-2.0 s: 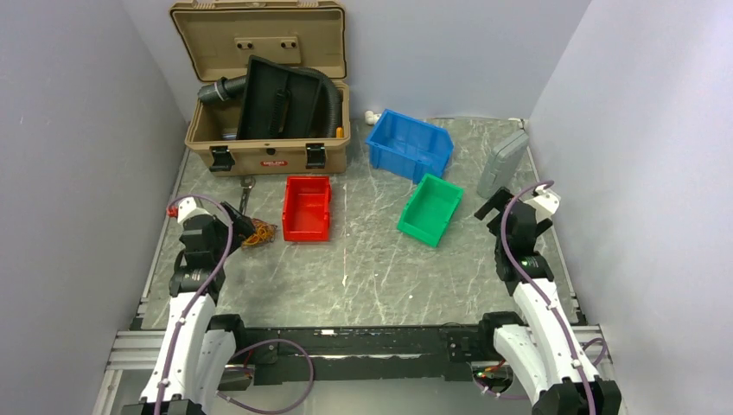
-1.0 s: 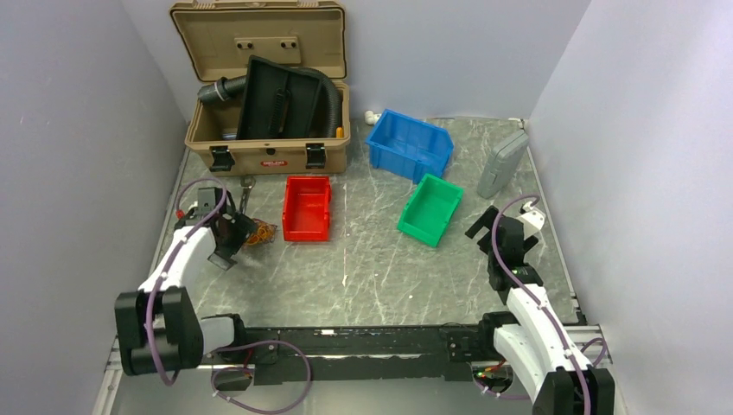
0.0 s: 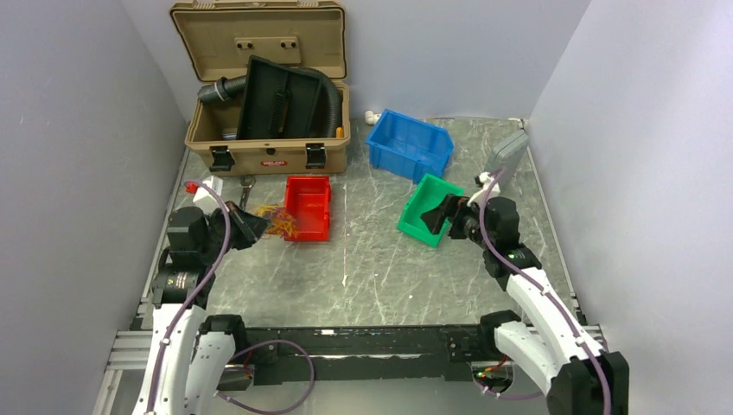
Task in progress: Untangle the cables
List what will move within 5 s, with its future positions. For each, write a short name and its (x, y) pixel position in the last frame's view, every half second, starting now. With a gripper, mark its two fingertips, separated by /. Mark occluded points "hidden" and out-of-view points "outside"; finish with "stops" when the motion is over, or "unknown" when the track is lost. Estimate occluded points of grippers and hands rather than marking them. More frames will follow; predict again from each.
yellow cable: (276, 221) (309, 239) (342, 258) (370, 272) (372, 265) (385, 251) (387, 255) (384, 259) (385, 263) (382, 264) (375, 254)
dark purple cable: (276, 221) (309, 239) (342, 258) (370, 272) (372, 264) (387, 246) (390, 252) (384, 255) (385, 256) (379, 262) (376, 250)
orange cable: (276, 221) (309, 239) (342, 258) (370, 272) (372, 265) (385, 248) (388, 254) (384, 257) (386, 257) (384, 260) (380, 249)
orange cable: (276, 221) (309, 239) (342, 258) (370, 272) (372, 265) (387, 248) (390, 254) (386, 257) (387, 258) (385, 261) (384, 249)
orange cable: (276, 221) (309, 239) (342, 258) (370, 272) (372, 265) (385, 248) (388, 254) (384, 257) (386, 258) (382, 262) (378, 251)
robot's left gripper: (270, 220)/(270, 220) (339, 237)/(339, 237) (350, 234)/(371, 242) (349, 257)/(367, 262) (359, 265)/(359, 266) (346, 243)/(346, 243) (341, 246)/(341, 246) (353, 256)/(353, 256) (351, 245)/(369, 264) (385, 256)/(385, 256) (367, 241)/(367, 241)
robot's right gripper: (422, 215)/(447, 217) (375, 228)/(393, 216) (385, 233)/(408, 225) (387, 256)/(402, 252) (382, 271)/(382, 271) (441, 247)/(441, 247) (436, 253)/(447, 258) (400, 263)/(424, 265) (401, 262)/(402, 262) (406, 255)/(407, 255) (459, 249)/(459, 250)

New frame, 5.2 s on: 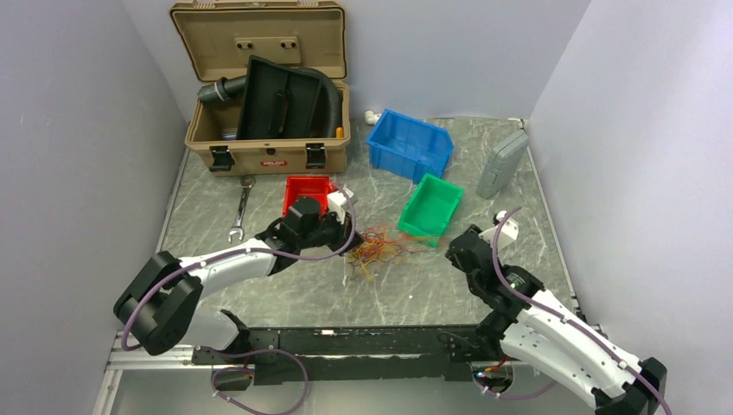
yellow cable: (372, 251) (375, 260) (370, 259) (375, 250) (386, 255) (401, 260) (393, 259) (389, 259) stops
dark purple cable: (374, 246) (376, 257) (370, 258) (378, 247) (390, 253) (394, 255) (383, 250) (376, 256) (375, 262) (378, 267) (379, 269)
orange cable: (379, 245) (378, 253) (375, 250) (380, 243) (389, 247) (399, 251) (389, 246) (383, 244) (381, 243) stops
orange cable: (384, 245) (380, 256) (376, 253) (387, 246) (407, 251) (405, 254) (392, 251) (387, 250) stops
orange cable: (377, 248) (376, 256) (373, 253) (379, 246) (391, 250) (400, 254) (390, 251) (386, 251) stops
robot's left gripper: (364, 240)/(364, 240) (373, 247)/(373, 247) (369, 248)/(369, 248) (355, 236)/(355, 236) (333, 230)/(346, 235) (353, 232)/(371, 248) (367, 240)/(380, 260) (374, 248)/(375, 251) (371, 243)/(371, 243) (364, 238)/(364, 238) (364, 238)/(364, 238)
robot's right gripper: (452, 241)/(463, 248) (388, 268)/(407, 266) (375, 258)/(390, 258) (416, 249)/(417, 250) (456, 257)/(456, 258) (419, 248)/(420, 248) (397, 230)/(398, 230) (386, 236)/(387, 236) (397, 233)/(427, 231) (404, 260)/(428, 257) (395, 249)/(409, 247)

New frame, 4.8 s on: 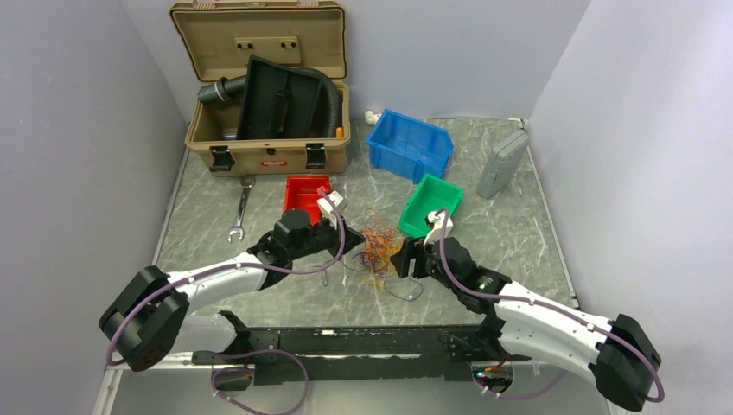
yellow cable: (385, 256) (385, 256) (385, 257) (414, 244) (450, 232) (480, 233) (444, 238) (416, 258) (409, 266) stops
dark purple cable: (379, 269) (379, 269) (379, 269) (395, 266) (414, 265) (456, 265) (436, 260) (400, 270) stops
orange cable: (377, 240) (377, 240) (377, 241) (361, 234) (342, 225) (338, 229) (348, 225) (340, 193) (323, 170) (315, 174) (316, 150)
orange cable: (381, 248) (381, 248) (381, 249) (408, 245) (444, 244) (470, 250) (441, 257) (409, 258) (400, 257) stops
orange cable: (380, 249) (380, 249) (380, 250) (403, 246) (436, 243) (466, 252) (438, 258) (403, 258) (392, 258) stops
robot's left gripper: (364, 238)/(364, 238) (364, 239)/(364, 239) (364, 239)/(364, 239) (361, 239)/(361, 239) (319, 222)/(319, 222) (320, 224)/(320, 224) (340, 234)/(340, 234) (324, 183)/(324, 183) (302, 177)/(302, 177) (295, 184)/(295, 184) (303, 158)/(303, 158)
robot's right gripper: (392, 256)/(413, 252) (393, 236)/(418, 232) (392, 239)/(410, 235) (403, 241)/(403, 241) (480, 220)/(481, 220) (516, 212)/(516, 212) (460, 212)/(460, 212) (427, 245)/(427, 245) (416, 253)/(418, 253) stops

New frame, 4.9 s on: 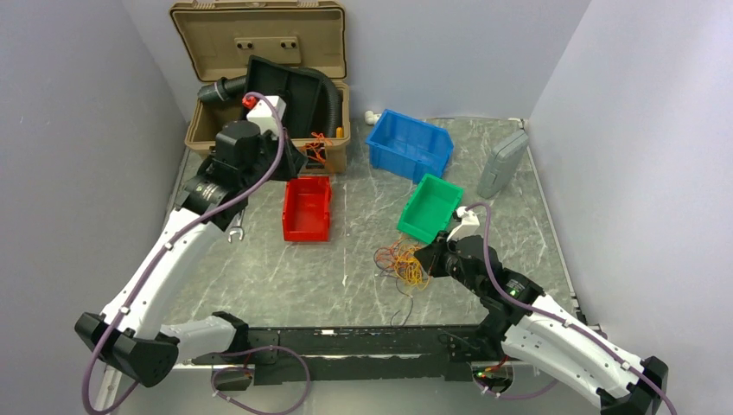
yellow cable: (409, 266) (409, 266) (406, 265) (400, 262) (393, 259) (377, 250) (378, 250) (413, 241) (398, 266) (383, 291) (379, 298)
dark purple cable: (396, 273) (396, 273) (397, 273) (398, 273) (399, 273) (391, 270) (386, 271) (386, 263) (379, 275) (371, 287) (370, 292)
orange cable: (317, 150) (310, 152) (306, 162) (307, 179) (309, 197) (309, 206) stops
orange cable: (400, 257) (400, 257) (401, 257) (405, 257) (408, 258) (418, 253) (421, 250) (420, 251) (417, 249) stops
orange cable: (392, 258) (392, 258) (390, 258) (385, 258) (379, 259) (365, 257) (360, 264) (347, 248) (328, 251) (309, 254) (320, 274)
robot's left gripper: (305, 157)/(305, 157) (291, 157)/(291, 157) (290, 171)/(290, 171) (294, 198)/(299, 197) (301, 196)/(330, 200) (336, 233)/(354, 252) (360, 250)/(360, 250) (316, 239)/(316, 239) (282, 243)/(282, 243) (290, 242)/(290, 242) (315, 261)/(315, 261)
robot's right gripper: (416, 252)/(417, 252) (416, 252)/(418, 252) (416, 252)/(418, 252) (418, 251)/(420, 251) (397, 250)/(397, 250) (373, 224)/(374, 224) (379, 220)/(379, 219) (491, 216)/(491, 216) (486, 217)/(491, 219) (416, 247)/(445, 247) (411, 246)/(441, 260)

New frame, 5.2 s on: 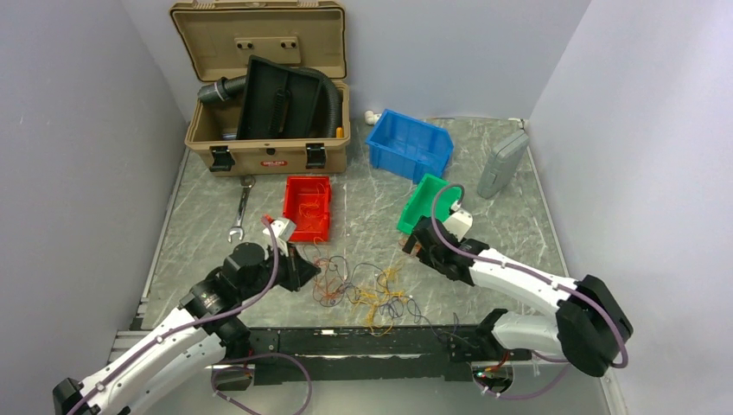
dark purple cable: (371, 292) (371, 292) (371, 292) (373, 293) (373, 293) (373, 293) (374, 292) (376, 283) (378, 273) (381, 266) (384, 268)
orange cable: (412, 248) (411, 248) (386, 242) (325, 218) (302, 214) stops
orange cable: (328, 282) (330, 289) (323, 288) (306, 285) (294, 277) (297, 279) (298, 279) (289, 275) (280, 271) (275, 269) (293, 271)
robot's left gripper: (319, 268)/(319, 268) (324, 278)/(324, 278) (316, 279)/(316, 279) (289, 275)/(289, 275) (279, 273)/(279, 273) (284, 271)/(284, 271) (287, 268)/(287, 268) (287, 267)/(287, 267) (284, 268)/(284, 268) (253, 268)/(253, 268) (224, 270)/(224, 270)
robot's right gripper: (411, 243)/(439, 258) (416, 241)/(432, 253) (407, 242)/(408, 242) (341, 211)/(341, 211) (302, 201)/(318, 196) (318, 223)/(341, 213) (355, 267)/(383, 254) (357, 273)/(358, 273) (383, 205)/(383, 205) (479, 178)/(479, 178) (543, 184)/(543, 184)

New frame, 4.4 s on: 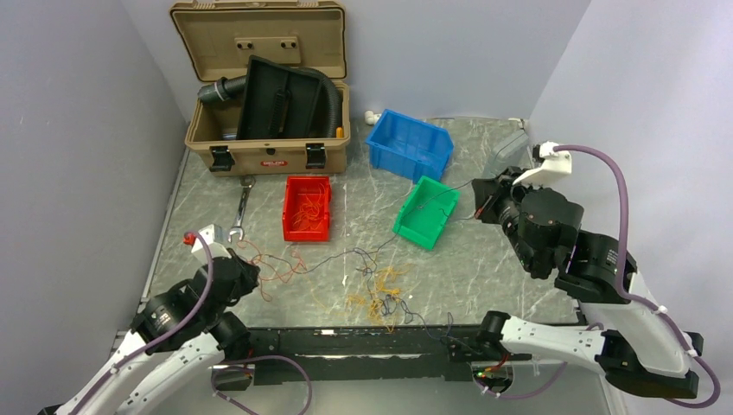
yellow cable: (378, 296) (375, 294) (372, 291) (372, 291) (372, 291) (371, 291) (370, 290) stops
dark purple cable: (380, 266) (384, 268) (387, 269) (387, 266) (387, 263) (382, 261) (376, 259) (371, 267) (364, 279) (357, 289) (358, 291)
orange cable: (273, 268) (291, 271) (309, 273) (300, 277) (301, 276) (295, 276) (288, 275) (287, 277) (287, 279) stops
robot's left gripper: (256, 267)/(256, 267) (222, 273)/(222, 273) (269, 251)/(302, 255) (328, 241)/(349, 258) (346, 244)/(361, 254) (322, 247)/(322, 247) (280, 260)/(280, 260) (290, 255)/(290, 255) (301, 257)/(301, 257) stops
robot's right gripper: (475, 179)/(475, 179) (545, 184)/(546, 184) (437, 187)/(437, 187) (431, 166)/(431, 166) (439, 156)/(440, 156) (540, 155)/(540, 155) (521, 163)/(521, 163) (424, 209)/(424, 208) (372, 240)/(373, 240) (350, 256)/(355, 254) (339, 275)/(363, 266)

